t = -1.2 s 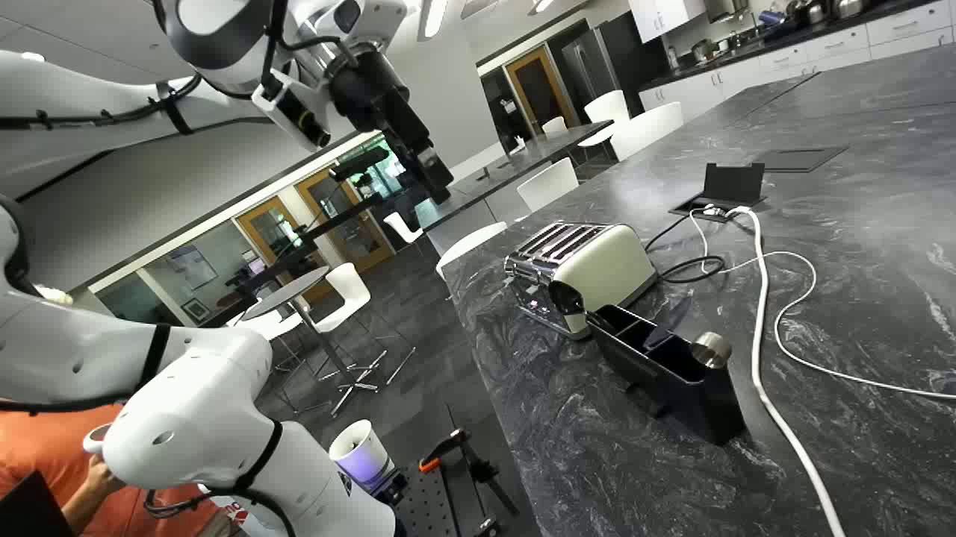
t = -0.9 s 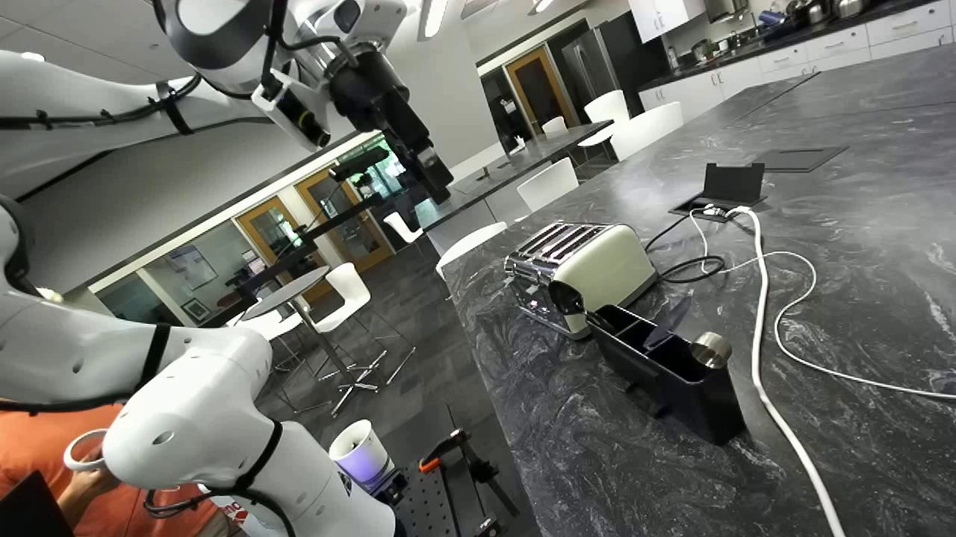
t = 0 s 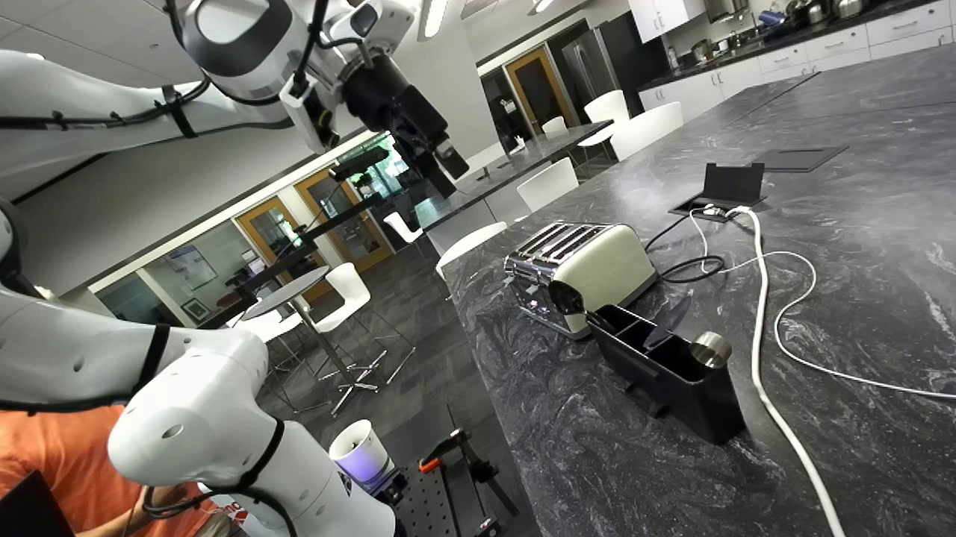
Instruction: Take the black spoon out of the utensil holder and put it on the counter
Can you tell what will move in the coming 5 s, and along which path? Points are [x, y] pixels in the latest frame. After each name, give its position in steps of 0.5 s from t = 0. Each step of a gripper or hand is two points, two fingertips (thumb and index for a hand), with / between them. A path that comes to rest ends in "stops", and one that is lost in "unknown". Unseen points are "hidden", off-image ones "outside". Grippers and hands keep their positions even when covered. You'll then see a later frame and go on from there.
human hand: [161, 483]/[187, 486] [131, 484]/[158, 490] [102, 485]/[128, 494] [152, 498]/[178, 501] [165, 500]/[191, 502] [128, 489]/[153, 493] [160, 504]/[188, 501] [168, 513]/[199, 508] [171, 514]/[203, 508] stops
gripper: [467, 172]/[453, 192] [498, 187]/[467, 210] [508, 215]/[471, 238] [522, 214]/[484, 245] [541, 249]/[508, 283] [544, 268]/[516, 304] [550, 278]/[520, 312] [577, 290]/[544, 321] [584, 292]/[553, 322] [593, 294]/[563, 324] [595, 300]/[571, 326]

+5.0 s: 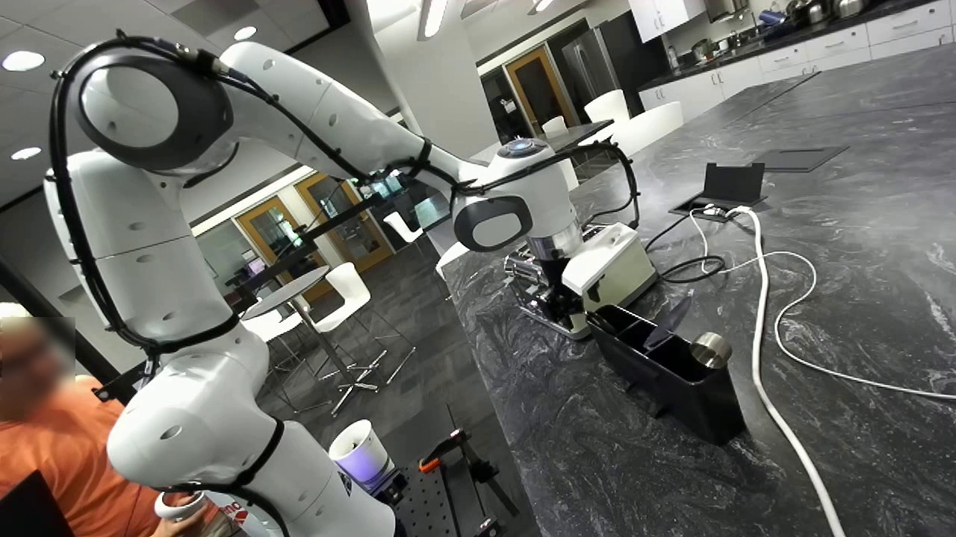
black spoon: [596, 324] [599, 320] [605, 315] [593, 285] [564, 270] [542, 320] [542, 380] [555, 420] [572, 432] [573, 425] [572, 424]
human hand: [176, 516]/[208, 509] [164, 511]/[195, 505] [143, 501]/[173, 500] [105, 473]/[136, 476] [92, 466]/[121, 469] [108, 507]/[137, 510] outside outside outside [85, 504]/[115, 506] [60, 500]/[90, 500]
gripper: [595, 300]/[571, 326] [589, 312]/[581, 320] [593, 306]/[588, 312] [585, 273]/[579, 278] [550, 252]/[544, 257] [529, 297]/[521, 302] [538, 363]/[530, 367] [550, 398]/[543, 401] [563, 413]/[556, 417] [581, 399]/[551, 412] [583, 334]/[538, 361]

